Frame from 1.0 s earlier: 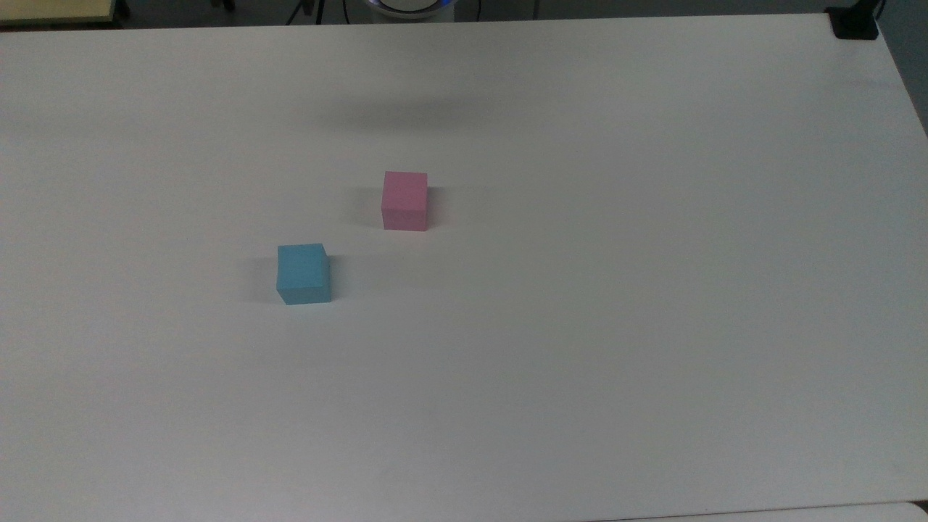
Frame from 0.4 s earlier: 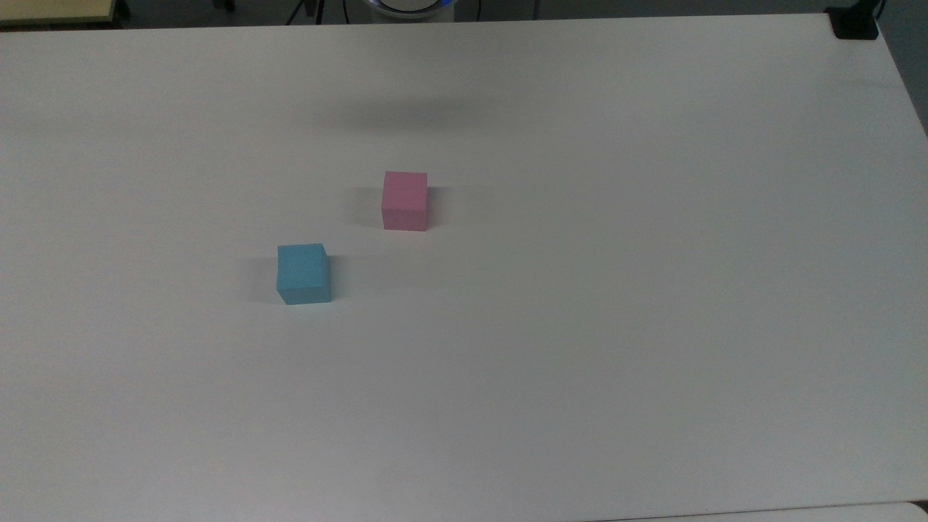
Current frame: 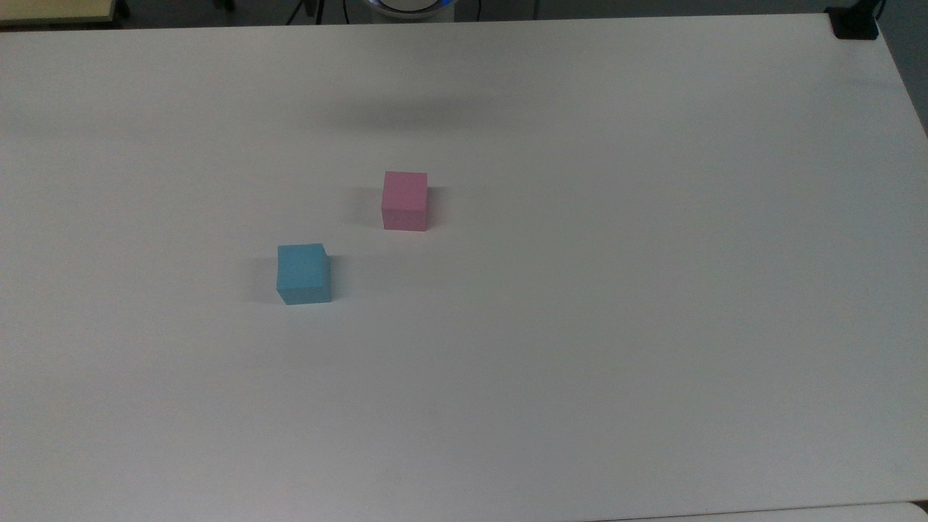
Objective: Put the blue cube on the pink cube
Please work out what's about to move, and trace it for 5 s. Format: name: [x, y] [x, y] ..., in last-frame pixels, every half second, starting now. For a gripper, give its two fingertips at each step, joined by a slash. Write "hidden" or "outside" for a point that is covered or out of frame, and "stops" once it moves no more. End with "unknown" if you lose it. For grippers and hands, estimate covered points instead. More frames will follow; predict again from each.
blue cube: [303, 274] [303, 274] [303, 274] [303, 274] [303, 274] [303, 275] [301, 259] [319, 195] [369, 119] [392, 131] [401, 165]
gripper: [225, 5]/[307, 11] [223, 9]/[305, 14] [197, 80]/[276, 77] [211, 188]/[284, 188] [258, 243]/[325, 251] [270, 268]/[331, 279] [279, 271]/[316, 278] [299, 165]/[340, 171] [355, 85]/[394, 87] [366, 131]/[405, 133] [383, 164]/[420, 166]

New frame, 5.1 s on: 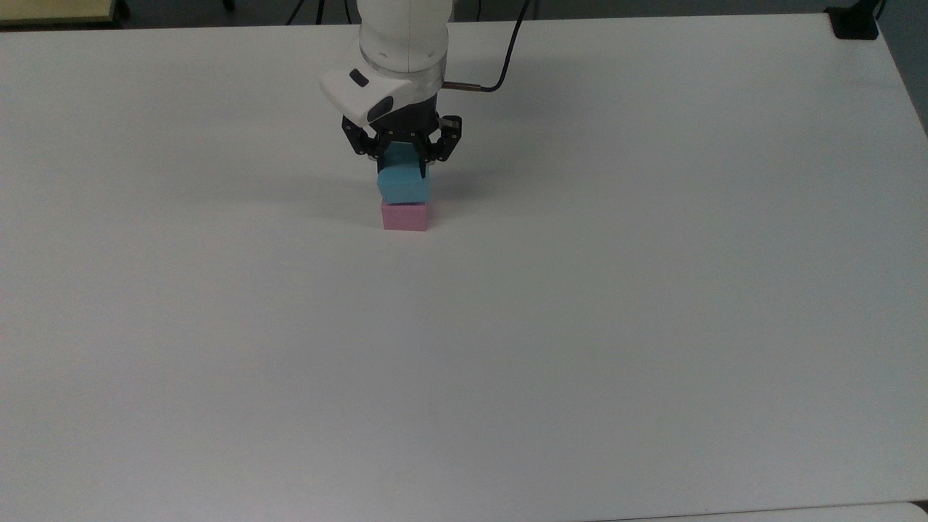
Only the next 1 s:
gripper: [384, 171]/[421, 174] [371, 173]/[427, 180] [344, 116]/[413, 131]

